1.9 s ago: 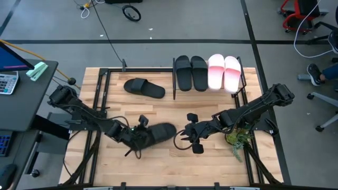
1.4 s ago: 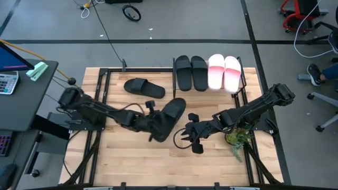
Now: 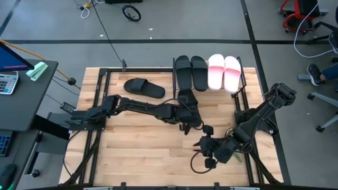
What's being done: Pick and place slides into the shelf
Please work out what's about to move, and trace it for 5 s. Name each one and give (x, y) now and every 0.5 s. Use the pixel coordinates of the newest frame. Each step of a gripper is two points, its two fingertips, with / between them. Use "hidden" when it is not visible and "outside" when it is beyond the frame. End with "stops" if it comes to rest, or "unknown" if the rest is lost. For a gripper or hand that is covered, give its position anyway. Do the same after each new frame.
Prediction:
black slide sandal: (190, 108) (190, 109) (190, 109) (190, 109) (190, 108) (190, 108) (186, 106) (184, 92) (183, 90) (183, 88) (183, 87)
robot's left gripper: (190, 108)/(190, 111) (181, 111)/(180, 114) (161, 81)/(161, 84) (154, 75)/(154, 77) (153, 74)/(153, 76) (153, 74)/(153, 76) (155, 72)/(155, 74) (155, 72)/(155, 74) (155, 73)/(155, 74) (153, 74)/(153, 75) (147, 92)/(147, 93)
robot's right gripper: (194, 151)/(194, 147) (197, 161)/(197, 156) (194, 146)/(194, 143) (195, 126)/(195, 121) (195, 128)/(195, 121) (195, 126)/(194, 122) (188, 119)/(188, 118) (186, 104)/(186, 103) (182, 104)/(182, 99) (180, 123)/(180, 118) (176, 137)/(176, 132)

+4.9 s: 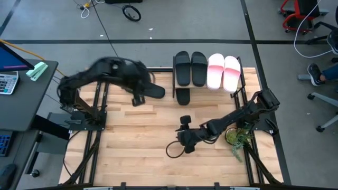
robot's left gripper: (147, 88)/(147, 89) (145, 91)/(145, 92) (146, 84)/(149, 87) (145, 86)/(149, 89) (149, 86)/(152, 90) (145, 83)/(149, 87) (143, 82)/(146, 85) (143, 82)/(145, 86) (140, 81)/(144, 86) (135, 79)/(139, 83) (136, 81)/(136, 81)

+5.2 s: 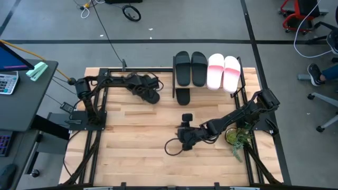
black slide sandal: (143, 89) (154, 107) (159, 107) (160, 106) (162, 107) (165, 110) (167, 113) (170, 115) (181, 118) (194, 121) (207, 124)
robot's left gripper: (139, 85)/(139, 86) (151, 99)/(151, 99) (157, 99)/(157, 99) (156, 96)/(157, 97) (155, 96)/(155, 96) (157, 99)/(158, 100) (163, 104)/(163, 104) (164, 102)/(165, 104) (167, 99)/(168, 104) (161, 69)/(163, 74) (155, 56)/(158, 60)
robot's right gripper: (175, 134)/(176, 128) (169, 130)/(169, 123) (168, 129)/(168, 122) (169, 130)/(168, 123) (169, 130)/(169, 123) (169, 128)/(168, 121) (169, 126)/(169, 120) (172, 127)/(171, 124) (181, 131)/(182, 128) (195, 133)/(195, 131) (203, 139)/(203, 136)

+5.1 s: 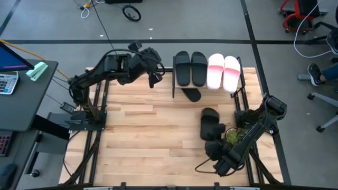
black slide sandal: (210, 125) (207, 116) (204, 108) (204, 104) (203, 99) (203, 94) (204, 94) (203, 96) (201, 100) (201, 102) (201, 97)
robot's right gripper: (207, 137)/(207, 134) (210, 123)/(210, 121) (200, 121)/(200, 119) (198, 121)/(198, 119) (200, 111)/(199, 109) (199, 105)/(199, 103) (197, 106)/(197, 102) (199, 113)/(200, 107) (199, 121)/(201, 115) (204, 125)/(207, 121) (201, 110)/(204, 108)

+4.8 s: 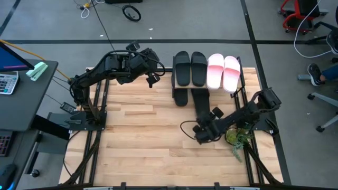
black slide sandal: (201, 100) (201, 92) (201, 92) (201, 92) (200, 92) (200, 91) stops
robot's left gripper: (151, 55)/(153, 60) (151, 55)/(153, 60) (149, 56)/(152, 61) (149, 56)/(152, 61) (149, 56)/(152, 61) (148, 57)/(151, 61) (124, 53)/(128, 57) (108, 86)/(107, 90) (134, 103)/(134, 107) (140, 110)/(138, 113) (137, 105)/(135, 108)
robot's right gripper: (201, 117)/(205, 113) (198, 104)/(201, 102) (194, 117)/(194, 117) (206, 115)/(206, 115) (203, 107)/(203, 107) (192, 117)/(192, 117) (200, 119)/(200, 118) (213, 115)/(213, 114) (216, 114)/(216, 114) (214, 116)/(214, 115) (213, 113)/(213, 113)

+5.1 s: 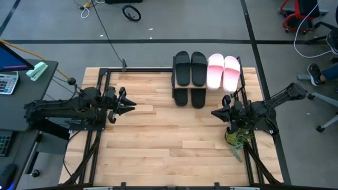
robot's left gripper: (137, 105)/(135, 108) (136, 104)/(134, 108) (132, 103)/(131, 107) (132, 99)/(131, 102) (132, 99)/(131, 102) (133, 103)/(133, 106) (130, 105)/(130, 109) stops

